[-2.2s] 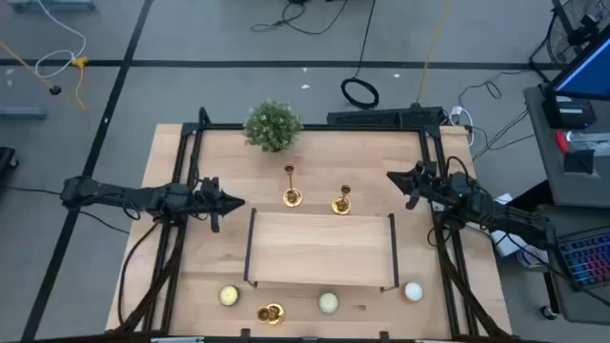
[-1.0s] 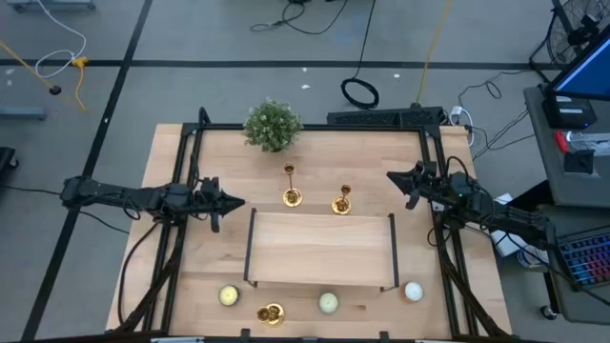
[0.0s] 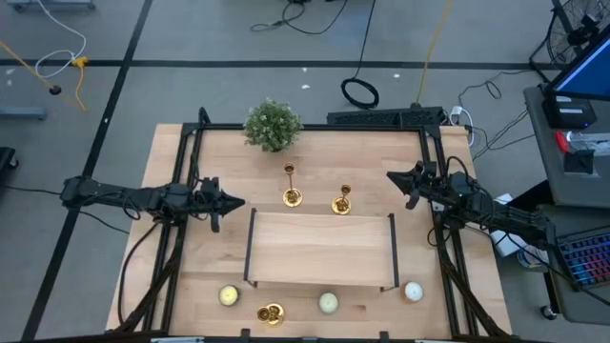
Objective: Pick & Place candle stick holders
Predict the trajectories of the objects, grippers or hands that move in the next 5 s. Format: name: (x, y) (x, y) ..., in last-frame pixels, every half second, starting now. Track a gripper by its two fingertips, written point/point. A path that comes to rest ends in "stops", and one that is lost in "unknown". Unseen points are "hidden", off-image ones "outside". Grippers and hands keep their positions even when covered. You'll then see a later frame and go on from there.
robot's left gripper: (245, 203)/(245, 204) (245, 203)/(245, 204) (245, 203)/(245, 204) (243, 190)/(244, 191) (202, 142)/(202, 142) (199, 141)/(198, 141) (222, 168)/(221, 169) (265, 174)/(267, 184) (255, 186)/(263, 197) (271, 187)/(279, 199) (270, 187)/(278, 198)
robot's right gripper: (388, 172)/(388, 172) (388, 172)/(388, 172) (392, 164)/(392, 164) (400, 153)/(400, 153) (438, 134)/(438, 134) (434, 136)/(426, 133) (408, 141)/(396, 136) (403, 143)/(393, 138) (398, 147)/(389, 142) (397, 147)/(388, 142) (404, 155)/(390, 150)

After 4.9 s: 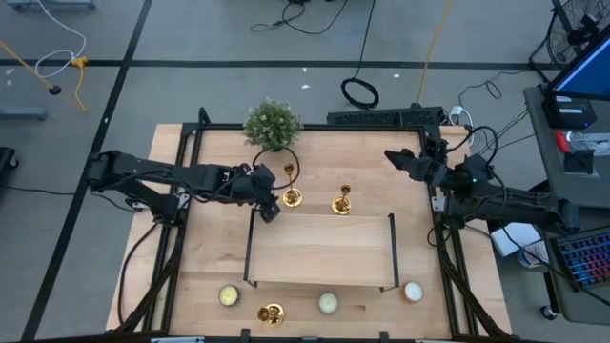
robot's left gripper: (270, 186)/(278, 198) (270, 194)/(277, 205) (266, 196)/(273, 208) (264, 196)/(271, 208) (266, 198)/(273, 210) (267, 206)/(274, 218) stops
robot's right gripper: (396, 155)/(385, 150) (449, 167)/(421, 161) (413, 241)/(396, 230) (438, 309)/(432, 297) (429, 306)/(432, 286) (421, 311)/(423, 287) (418, 306)/(421, 283) (416, 304)/(419, 282) (410, 302)/(414, 281) (407, 297)/(412, 278) (412, 300)/(417, 283)

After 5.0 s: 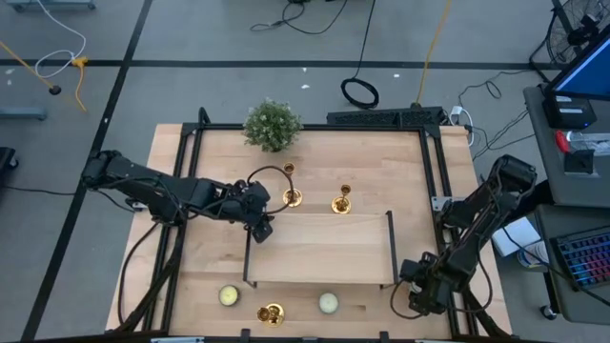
white candle in orange jar: (412, 292) (412, 290) (426, 313) (406, 282) (361, 230) (356, 239) (351, 248) (356, 244) (358, 241) hidden hidden
robot's left gripper: (267, 205)/(275, 217) (284, 200)/(291, 213) (283, 193)/(289, 206) (283, 194)/(289, 206) (291, 196)/(295, 208) (288, 201)/(291, 214) (286, 206)/(289, 219) (286, 203)/(289, 215) stops
robot's right gripper: (412, 300)/(417, 283) (408, 299)/(414, 282) (424, 328)/(426, 315) (403, 288)/(393, 283) (356, 234)/(350, 226) (334, 257)/(334, 240) (344, 258)/(347, 239) (350, 251)/(355, 233) (352, 248)/(360, 231) (354, 245)/(363, 229) (359, 237)/(370, 221)

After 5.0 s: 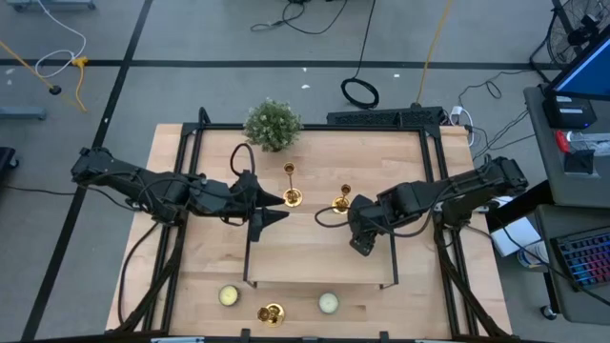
robot's left gripper: (286, 201)/(289, 214) (285, 201)/(289, 213) (285, 201)/(289, 213) (285, 201)/(289, 213) (286, 201)/(289, 213) (286, 199)/(290, 210) (287, 199)/(291, 211) (287, 205)/(292, 216) (285, 209)/(289, 221) (285, 210)/(288, 222) (283, 218)/(285, 230)
robot's right gripper: (359, 237)/(370, 221) (359, 236)/(370, 221) (360, 239)/(370, 223) (364, 253)/(373, 236) (365, 274)/(371, 256) (374, 280)/(375, 260) (367, 281)/(368, 261) (366, 284)/(367, 262) (364, 285)/(365, 261) (356, 256)/(349, 233) (384, 279)/(380, 262)

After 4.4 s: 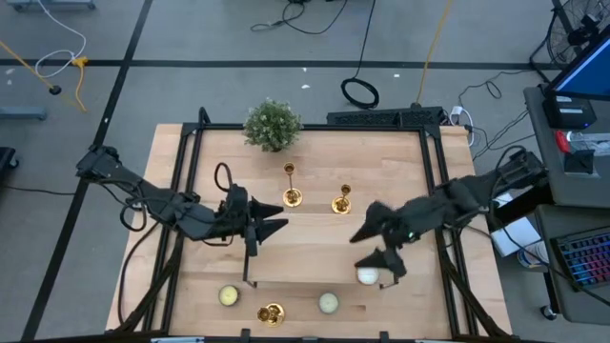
robot's left gripper: (285, 209)/(288, 221) (283, 217)/(285, 230) (283, 218)/(285, 230) (285, 228)/(286, 241) (282, 240)/(281, 255) (281, 245)/(279, 261) (280, 249)/(277, 265) (272, 275)/(264, 291) (235, 311)/(228, 326) (217, 313)/(216, 321) (224, 307)/(222, 314)
robot's right gripper: (353, 265)/(349, 242) (380, 267)/(374, 247) (389, 320)/(389, 319) (381, 311)/(381, 311) (363, 314)/(363, 314) (367, 291)/(367, 291) (360, 293)/(360, 293) (327, 289)/(327, 289) (322, 284)/(322, 280) (320, 290)/(319, 283) (342, 335)/(339, 327)

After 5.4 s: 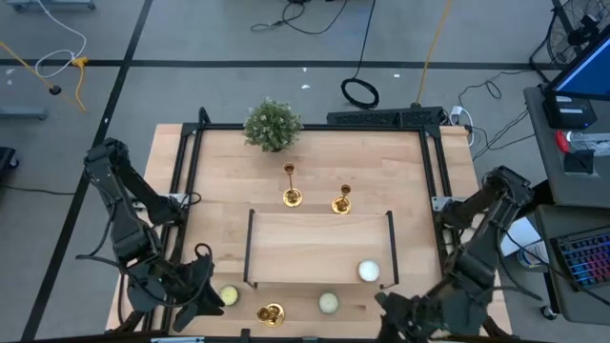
robot's left gripper: (224, 308)/(222, 316) (237, 298)/(236, 305) (245, 306)/(246, 314) (252, 299)/(252, 300) (256, 291)/(256, 291) (256, 282)/(256, 283) (256, 280)/(257, 281) (259, 276)/(259, 277) (260, 279)/(260, 279) (259, 273)/(260, 274) (258, 258)/(258, 258)
robot's right gripper: outside outside (377, 331)/(377, 330) (380, 319)/(380, 319) (378, 304)/(378, 304) (378, 291)/(378, 291) (377, 281)/(377, 281) (380, 274)/(380, 274) (376, 276)/(376, 276) (358, 290)/(358, 290) (343, 319)/(343, 319)

